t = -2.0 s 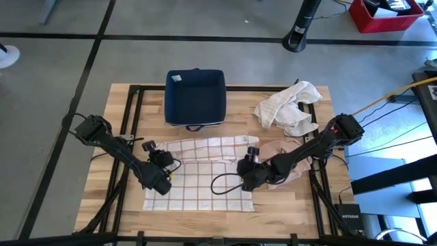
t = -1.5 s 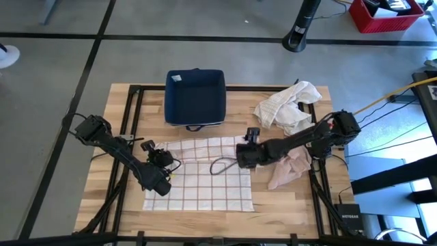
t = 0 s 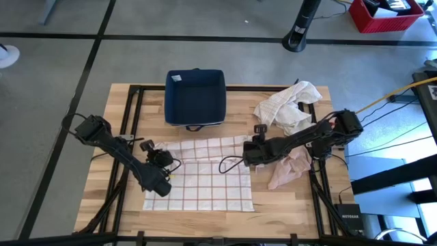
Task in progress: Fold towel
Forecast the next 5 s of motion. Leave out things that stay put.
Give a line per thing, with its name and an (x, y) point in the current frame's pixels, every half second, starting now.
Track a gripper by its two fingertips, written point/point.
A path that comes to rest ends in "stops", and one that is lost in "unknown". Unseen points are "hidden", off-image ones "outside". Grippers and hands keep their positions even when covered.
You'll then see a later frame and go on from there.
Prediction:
white checkered towel: (200, 174) (201, 172) (200, 164) (198, 155) (199, 166) (199, 173) (199, 173) (199, 174) (199, 178) stops
robot's left gripper: (161, 149)/(161, 149) (164, 139)/(164, 139) (149, 112)/(149, 112) (139, 95)/(139, 95) (148, 137)/(148, 137) (146, 170)/(146, 171) (146, 191)/(146, 191) (148, 203)/(149, 204) (144, 206)/(144, 206) (144, 207)/(144, 209) (136, 210)/(136, 217)
robot's right gripper: (253, 139)/(253, 138) (252, 124)/(252, 124) (252, 114)/(252, 114) (252, 87)/(252, 86) (254, 133)/(254, 133) (250, 171)/(250, 170) (249, 191)/(249, 191) (252, 201)/(252, 200) (252, 210)/(252, 210) (252, 214)/(252, 214) (260, 227)/(260, 218)

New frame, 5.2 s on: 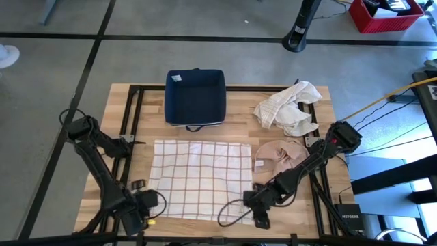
robot's left gripper: (154, 200)/(154, 206) (159, 191)/(159, 197) (158, 196)/(158, 202) (171, 199)/(171, 205) (171, 202)/(170, 208) (170, 171)/(171, 177) (153, 169)/(155, 174) (140, 168)/(142, 173) (149, 180)/(150, 185) (148, 187)/(149, 193) (147, 192)/(147, 198)
robot's right gripper: (251, 218)/(250, 208) (241, 189)/(242, 179) (241, 186)/(242, 176) (238, 178)/(239, 168) (237, 178)/(238, 168) (235, 185)/(235, 175) (232, 205)/(231, 195) (238, 206)/(237, 195) (230, 206)/(229, 195) (237, 184)/(236, 174) (240, 186)/(240, 176)

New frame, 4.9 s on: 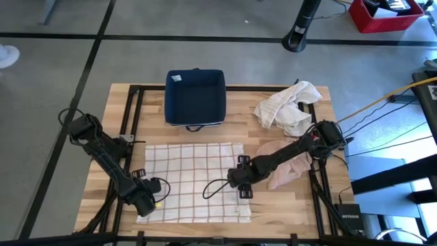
robot's left gripper: (145, 191)/(146, 196) (160, 186)/(161, 192) (157, 175)/(158, 186) (155, 178)/(154, 188) (155, 178)/(155, 188) (155, 178)/(155, 188) (152, 180)/(152, 190) (159, 181)/(159, 191) stops

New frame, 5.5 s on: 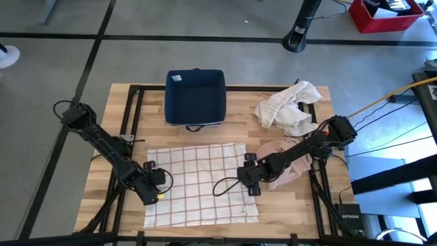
white checkered towel: (199, 186) (198, 185) (198, 184) (198, 184) (198, 184) (200, 183) (201, 183) (203, 178) (204, 173) (205, 175) (206, 176)
robot's left gripper: (159, 182)/(159, 191) (157, 181)/(157, 189) (156, 184)/(156, 185) (156, 183)/(156, 185) (156, 183)/(156, 185) (156, 183)/(156, 184) (158, 182)/(158, 182) (160, 175)/(160, 175) (154, 150)/(154, 150) (164, 155)/(164, 155) (162, 194)/(162, 194)
robot's right gripper: (245, 182)/(244, 172) (245, 181)/(245, 173) (246, 177)/(246, 176) (246, 179)/(245, 174) (245, 183)/(244, 171) (249, 177)/(249, 174) (250, 174)/(250, 174) (250, 173)/(250, 173) (251, 152)/(251, 151) (252, 153)/(252, 153) (258, 187)/(258, 186)

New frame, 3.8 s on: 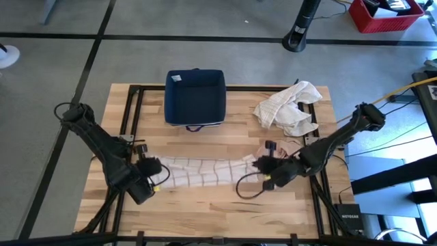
white checkered towel: (203, 173) (205, 174) (206, 176) (204, 177) (201, 179) (197, 181) stops
robot's left gripper: (156, 162)/(156, 162) (161, 141)/(161, 141) (163, 185)/(163, 185) (156, 195)/(156, 198) (167, 190)/(167, 197) (190, 188)/(190, 194) (221, 195)/(220, 201) (235, 193)/(235, 199) (237, 190)/(236, 196) (235, 193)/(235, 194) (235, 191)/(235, 192)
robot's right gripper: (252, 163)/(252, 163) (250, 137)/(250, 137) (257, 178)/(257, 178) (259, 193)/(258, 188) (256, 186)/(255, 176) (256, 194)/(256, 185) (254, 202)/(255, 192) (253, 201)/(255, 192) (251, 200)/(254, 191) (251, 199)/(253, 190) (244, 199)/(247, 190)

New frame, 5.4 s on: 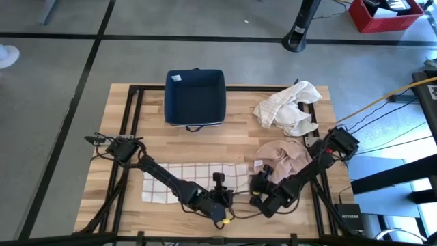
robot's left gripper: (234, 193)/(234, 193) (232, 198)/(232, 198) (226, 213)/(224, 222) (184, 182)/(184, 190) (175, 177)/(176, 183) (175, 179)/(176, 186) (157, 188)/(158, 194) (150, 192)/(151, 198) (175, 175)/(176, 181) (212, 176)/(212, 182) (225, 182)/(224, 188)
robot's right gripper: (246, 184)/(250, 176) (251, 173)/(253, 167) (256, 180)/(257, 174) (238, 187)/(240, 180) (247, 178)/(248, 171) (249, 177)/(249, 170) (247, 192)/(247, 181) (255, 187)/(255, 177) (251, 196)/(256, 188) (248, 188)/(255, 185) (243, 188)/(249, 187)

